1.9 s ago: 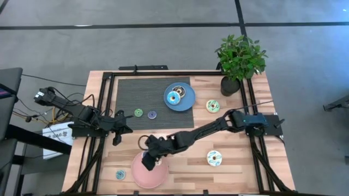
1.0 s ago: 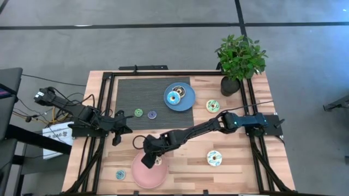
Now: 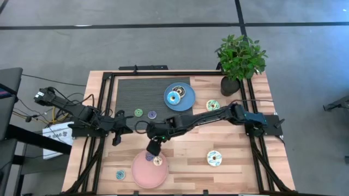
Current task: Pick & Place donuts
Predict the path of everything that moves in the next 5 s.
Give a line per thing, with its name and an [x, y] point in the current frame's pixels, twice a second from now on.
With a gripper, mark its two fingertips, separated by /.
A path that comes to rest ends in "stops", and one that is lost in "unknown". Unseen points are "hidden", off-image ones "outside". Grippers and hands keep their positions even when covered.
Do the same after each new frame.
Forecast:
robot's left gripper: [133, 132]/[133, 132] [135, 130]/[135, 130] [137, 121]/[137, 121] [138, 114]/[139, 116] [135, 105]/[140, 108] [133, 107]/[140, 111] [137, 106]/[143, 112] [136, 110]/[142, 115] [136, 112]/[141, 116] [137, 110]/[142, 114] [148, 118]/[153, 120]
robot's right gripper: [152, 145]/[156, 138] [176, 138]/[177, 137] [206, 119]/[207, 118] [213, 115]/[214, 115] [211, 115]/[211, 115] [204, 121]/[204, 120] stops

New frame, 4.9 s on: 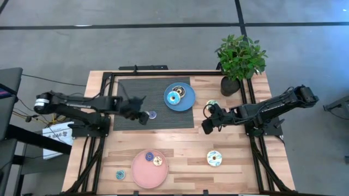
robot's left gripper: [144, 115]/[149, 118] [154, 146]/[159, 148] [143, 158]/[150, 161] [137, 160]/[144, 163] [139, 162]/[146, 165] [138, 164]/[145, 166] [138, 164]/[145, 166] [138, 164]/[146, 167] [137, 165]/[145, 168] [137, 156]/[145, 161] [152, 129]/[158, 137]

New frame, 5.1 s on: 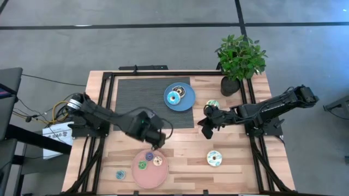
large light green striped donut: [213, 106] [213, 106] [213, 106] [213, 106] [213, 106] [208, 103] [192, 93] [187, 93] stops
robot's left gripper: [154, 125]/[159, 133] [149, 114]/[151, 123] [138, 117]/[140, 125] [138, 114]/[140, 122] [137, 111]/[140, 118] stops
robot's right gripper: [198, 124]/[198, 123] [196, 118]/[197, 117] [200, 111]/[205, 110] [214, 103]/[222, 104] [213, 108]/[221, 109] [210, 106]/[214, 107] [192, 91]/[195, 92] [188, 93]/[191, 93] [188, 95]/[195, 93] [190, 93]/[197, 91] [194, 94]/[200, 92]

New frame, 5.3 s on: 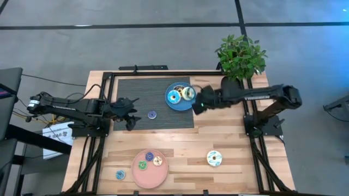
robot's left gripper: [138, 111]/[141, 118] [141, 113]/[143, 121] [137, 123]/[143, 129] [121, 156]/[129, 160] [116, 170]/[123, 174] [116, 169]/[123, 174] [117, 171]/[124, 176] [116, 170]/[123, 176] [117, 171]/[124, 177] [117, 168]/[125, 175] [113, 169]/[122, 178]
robot's right gripper: [200, 104]/[207, 101] [211, 125]/[213, 124] [220, 122]/[220, 122] [221, 121]/[221, 121] [220, 122]/[220, 122] [219, 122]/[219, 122] [218, 122]/[218, 122] stops

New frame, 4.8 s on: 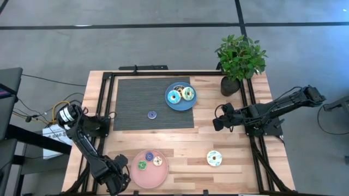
robot's left gripper: [114, 168]/[122, 177] [114, 170]/[123, 178] [114, 172]/[122, 181] [115, 173]/[121, 180] [112, 168]/[119, 174] [116, 163]/[123, 169] [113, 164]/[123, 172] [112, 167]/[122, 174] stops

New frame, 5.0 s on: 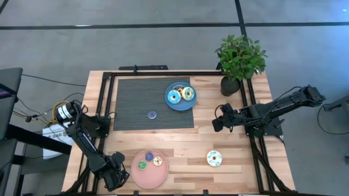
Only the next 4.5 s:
small light blue donut: hidden hidden hidden hidden hidden [133, 165] [144, 158] hidden hidden hidden
robot's left gripper: [112, 169]/[122, 176] [113, 171]/[121, 176] [114, 171]/[121, 176] [114, 171]/[120, 176] [117, 174]/[123, 179] [130, 168]/[136, 174] [152, 153]/[157, 159] [155, 161]/[159, 168] [148, 170]/[154, 175] [148, 169]/[154, 175]

